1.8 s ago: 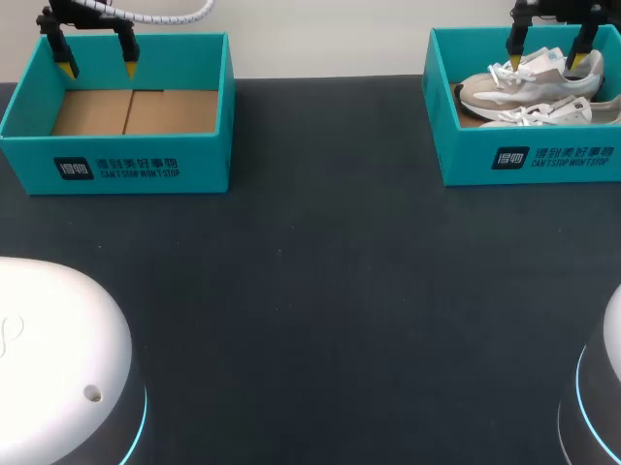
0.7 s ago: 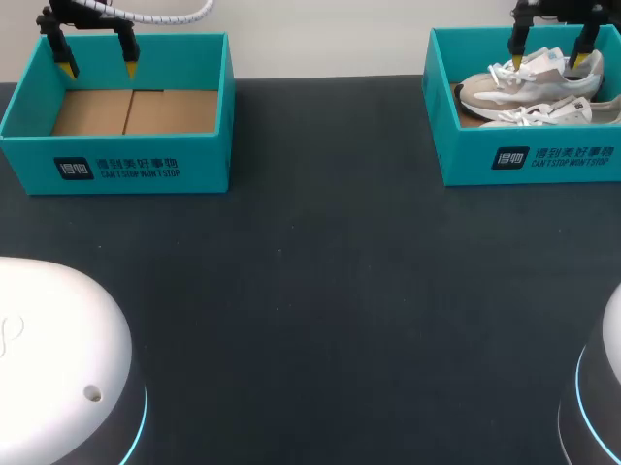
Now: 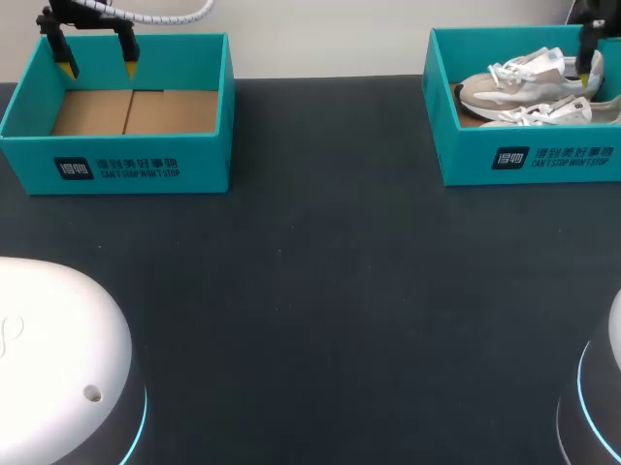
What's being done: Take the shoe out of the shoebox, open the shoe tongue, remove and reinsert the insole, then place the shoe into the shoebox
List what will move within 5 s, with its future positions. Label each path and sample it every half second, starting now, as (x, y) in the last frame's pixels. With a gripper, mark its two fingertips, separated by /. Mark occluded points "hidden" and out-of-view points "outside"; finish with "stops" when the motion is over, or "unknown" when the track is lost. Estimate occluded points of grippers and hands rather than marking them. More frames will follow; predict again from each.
white and beige sneaker: (553, 124) (553, 124) (553, 124) (553, 124) (554, 120) (555, 115) (561, 93) (562, 61) (531, 66) (482, 96) (413, 161)
robot's right gripper: (584, 90)/outside (603, 103)/outside (611, 114)/outside (612, 122)/outside (607, 127)/outside outside outside outside outside (585, 77)/(591, 75) (504, 153)/(510, 151)

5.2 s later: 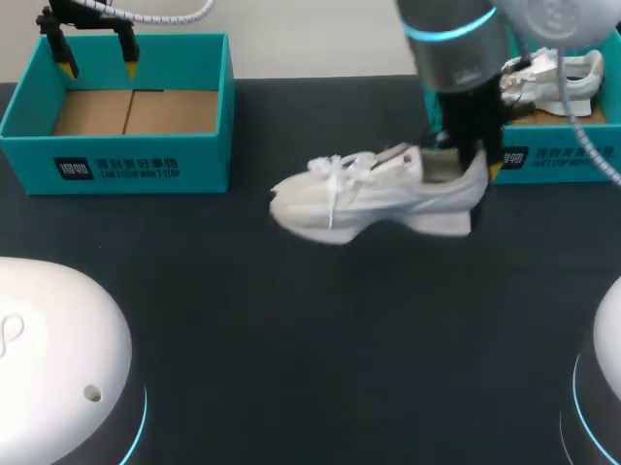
white and beige sneaker: (380, 196) (361, 218) (339, 243) (319, 272) (304, 297) stops
blue and black insole: hidden (363, 221) (341, 245) (321, 274) (306, 298) stops
robot's right gripper: (480, 184)/(486, 182) (465, 205)/(471, 203) (441, 227)/(447, 225) (406, 265)/(412, 264) (395, 285)/(400, 284) (391, 292)/(402, 289) (357, 288)/(406, 271) (348, 291)/(393, 253) (357, 294)/(390, 249) (400, 299)/(409, 247) (440, 311)/(428, 262)

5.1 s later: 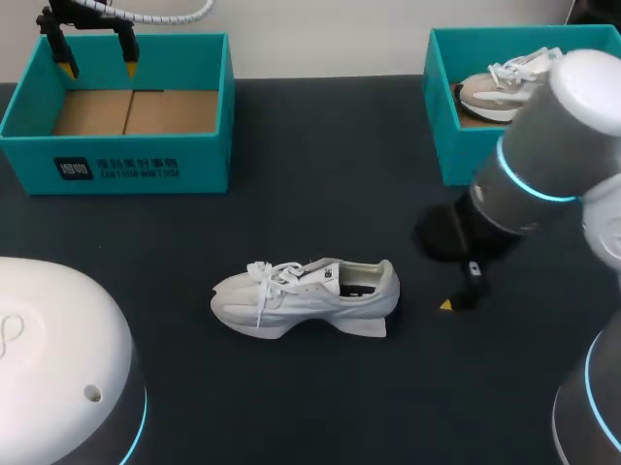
white and beige sneaker: (306, 299) (306, 299) (306, 299) (306, 299) (306, 299) (306, 299) (306, 299) (306, 299) (305, 299) (310, 295) (322, 290)
blue and black insole: (308, 300) (308, 300) (308, 300) (308, 300) (308, 300) (308, 300) (308, 300) (308, 300) (307, 300) (311, 296) (322, 290)
robot's right gripper: (446, 309)/(432, 260) (461, 313)/(452, 263) (466, 314)/(458, 264) (462, 319)/(458, 272) (459, 318)/(455, 270) (438, 319)/(436, 273) (407, 325)/(407, 279) (384, 323)/(384, 278) (366, 330)/(366, 285) (363, 323)/(362, 286) (381, 313)/(378, 276)

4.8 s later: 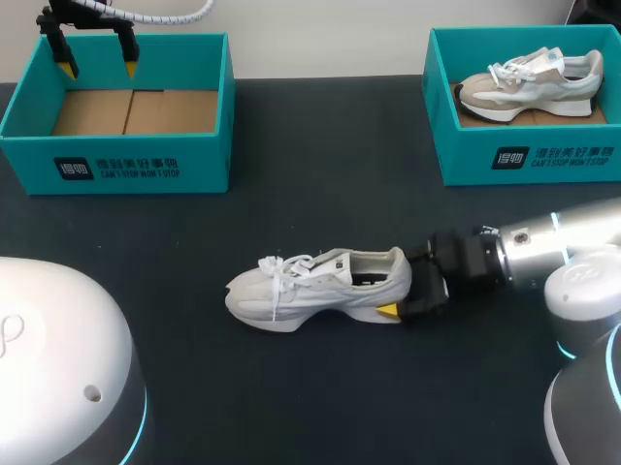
robot's left gripper: (79, 81)/(130, 80) (79, 81)/(130, 80) (79, 81)/(130, 80) (130, 113)/(184, 108) (163, 189)/(219, 175) (196, 226)/(251, 210) (249, 266)/(304, 248) (295, 264)/(350, 255) (314, 273)/(367, 268) (304, 276)/(354, 277) (304, 274)/(330, 274)

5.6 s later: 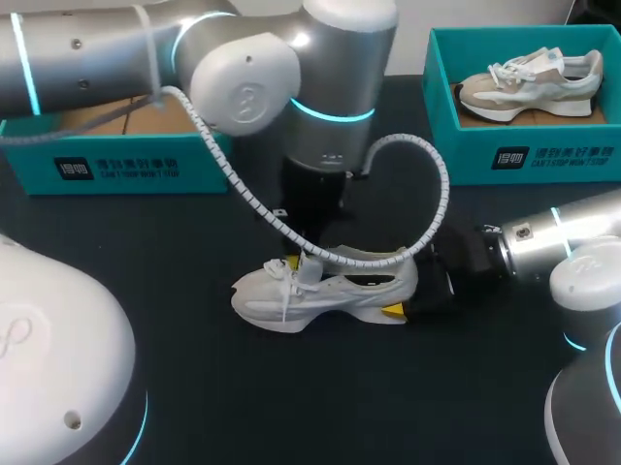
robot's left gripper: (295, 269)/(298, 269) (257, 274)/(259, 274) (239, 296)/(245, 295) (219, 287)/(264, 287) (231, 241)/(285, 256) (279, 213)/(299, 231) (302, 221)/(303, 222) (340, 255)/(340, 256) (359, 278)/(359, 279) (366, 279)/(366, 280) (361, 292)/(361, 293)

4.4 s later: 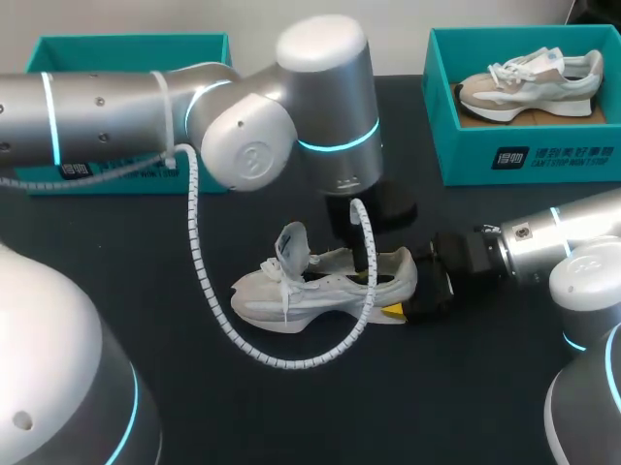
blue and black insole: (325, 291) (325, 291) (325, 291) (325, 291) (326, 287) (327, 279) (329, 272) (335, 268) (343, 267) (350, 267) (355, 264)
robot's left gripper: (366, 279)/(366, 280) (362, 289)/(362, 289) (353, 300)/(353, 304) (355, 294)/(354, 309) (353, 299)/(353, 301) (340, 282)/(340, 283) (335, 261)/(335, 262) (361, 254)/(361, 255) (371, 259)/(372, 277) (375, 259)/(376, 280) (385, 267)/(385, 270)

